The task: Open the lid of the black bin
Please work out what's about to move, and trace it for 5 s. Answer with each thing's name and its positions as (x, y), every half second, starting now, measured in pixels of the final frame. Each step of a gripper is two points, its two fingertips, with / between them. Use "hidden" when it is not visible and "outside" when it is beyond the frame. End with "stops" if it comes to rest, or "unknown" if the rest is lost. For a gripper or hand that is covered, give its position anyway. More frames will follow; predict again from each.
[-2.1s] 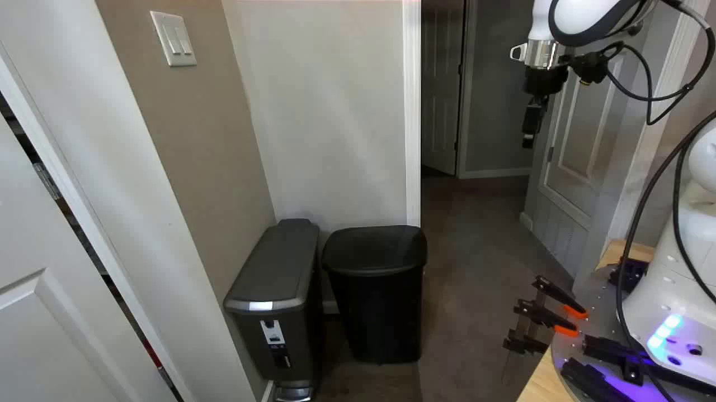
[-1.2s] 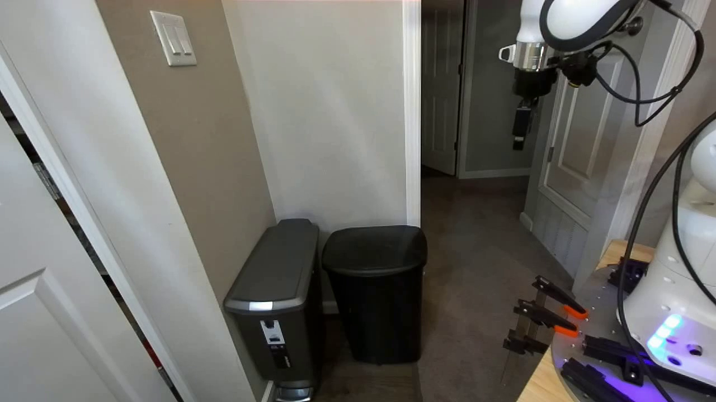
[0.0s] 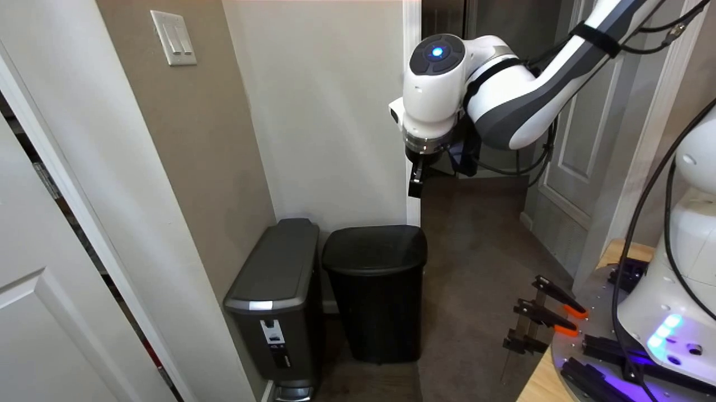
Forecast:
gripper: (424, 162)/(416, 193) (422, 163)/(414, 193) (420, 161)/(413, 191) (391, 170)/(385, 200) (375, 191)/(370, 219) (373, 192)/(368, 219) (373, 197)/(369, 224) (365, 220)/(364, 246) (353, 237)/(356, 263) (350, 244)/(354, 269) (352, 246)/(356, 270)

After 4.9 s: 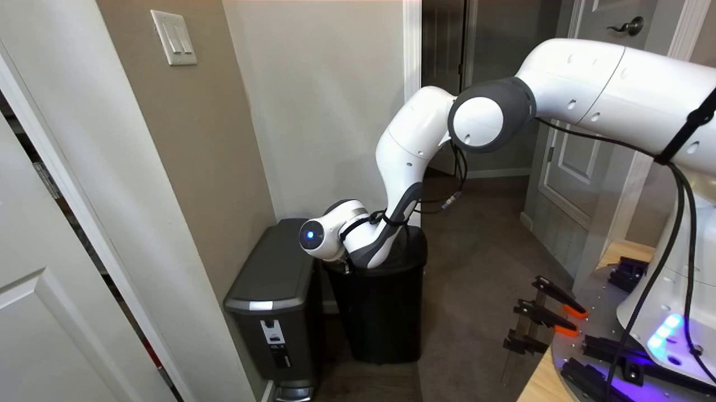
black bin lid: (375, 249) (375, 249) (375, 249) (376, 246) (376, 240) (375, 233) (374, 228) (374, 223) (374, 220) stops
gripper: (351, 244)/(355, 269) (355, 254)/(359, 279) (359, 254)/(363, 279) (365, 244)/(371, 268) (363, 233)/(369, 256) (361, 216)/(366, 240) (366, 201)/(371, 225) (374, 191)/(377, 215) (374, 193)/(376, 217) (374, 194)/(377, 217) (375, 185)/(376, 208)

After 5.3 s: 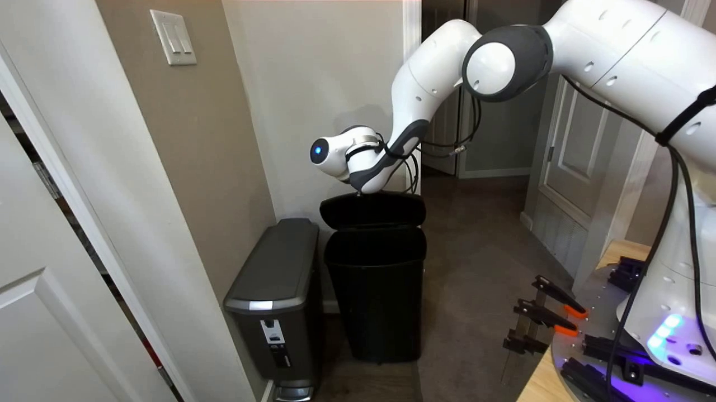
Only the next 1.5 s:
black bin lid: (373, 210) (373, 202) (373, 198) (374, 195)
gripper: (374, 173)/(372, 196) (382, 157)/(373, 177) (390, 148)/(378, 166) (393, 147)/(379, 164)

